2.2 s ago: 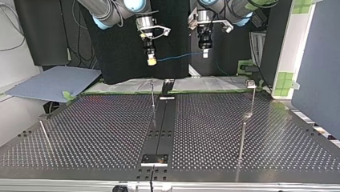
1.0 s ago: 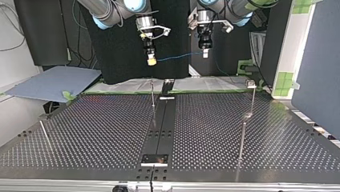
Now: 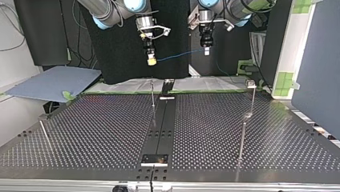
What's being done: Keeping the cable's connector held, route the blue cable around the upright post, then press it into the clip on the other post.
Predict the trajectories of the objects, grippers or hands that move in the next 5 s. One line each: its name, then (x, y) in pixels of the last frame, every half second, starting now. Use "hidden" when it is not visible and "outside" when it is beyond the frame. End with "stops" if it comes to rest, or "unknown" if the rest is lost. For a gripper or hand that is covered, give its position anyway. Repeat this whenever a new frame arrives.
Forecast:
blue cable: (201, 51) (202, 50) (202, 50) (203, 52) (206, 56) (210, 63) (214, 73) (218, 83) (223, 93) (229, 104) (235, 110)
robot's left gripper: (206, 53) (206, 52) (206, 52) (209, 54) (214, 58) (221, 65) (228, 76) (236, 87) (250, 94) (254, 114) (274, 142)
robot's right gripper: (152, 61) (152, 61) (155, 55) (154, 51) (160, 61) (164, 78) (154, 90) (154, 98) (159, 107) (166, 118) (170, 125)

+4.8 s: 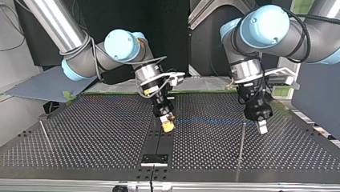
blue cable: (234, 109) (236, 111) (239, 114) (234, 114) (230, 115) (226, 117) (219, 115) (214, 113) stops
robot's left gripper: (263, 129) (279, 151) (286, 155) (265, 149) (257, 146) (250, 138) (243, 136) (238, 130) stops
robot's right gripper: (169, 124) (170, 125) (166, 126) (166, 127) (167, 123) (170, 114) (172, 107) (173, 99) (174, 92) (173, 83) (170, 76)

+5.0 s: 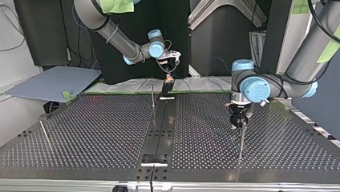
blue cable: (214, 112) (212, 112) (212, 112) (211, 112) (210, 112) (208, 112) stops
robot's right gripper: (170, 76) (168, 73) (166, 69) (160, 65) (154, 69) (147, 64) (141, 55) (134, 51) (133, 58) (139, 58) (141, 57)

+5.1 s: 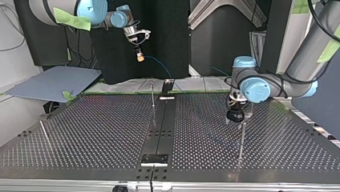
blue cable: (207, 109) (208, 109) (209, 109) (210, 108) (211, 107) (211, 106) (214, 105) (214, 105) (215, 105) (217, 104) (218, 104)
robot's left gripper: (233, 124) (232, 118) (236, 109) (238, 105) (238, 98) (237, 93) (240, 92) (242, 95) (244, 97) (256, 103) (255, 100)
robot's right gripper: (141, 58) (141, 57) (141, 57) (142, 57) (142, 57) (142, 57) (143, 56) (143, 56) (144, 57) (148, 55) (149, 55)

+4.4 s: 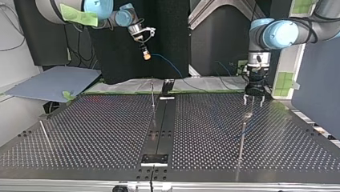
robot's left gripper: (254, 103) (255, 100) (262, 97) (277, 104) (265, 111) (249, 102) (241, 104) (244, 106) (246, 106) (249, 104) (252, 104)

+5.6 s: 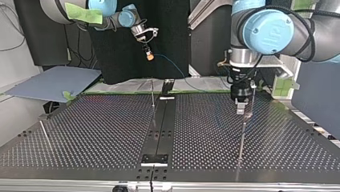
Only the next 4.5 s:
robot's left gripper: (239, 107) (221, 118) (211, 119) (214, 119) (219, 122) (222, 127) (222, 124) (221, 121) (219, 115) (222, 113)

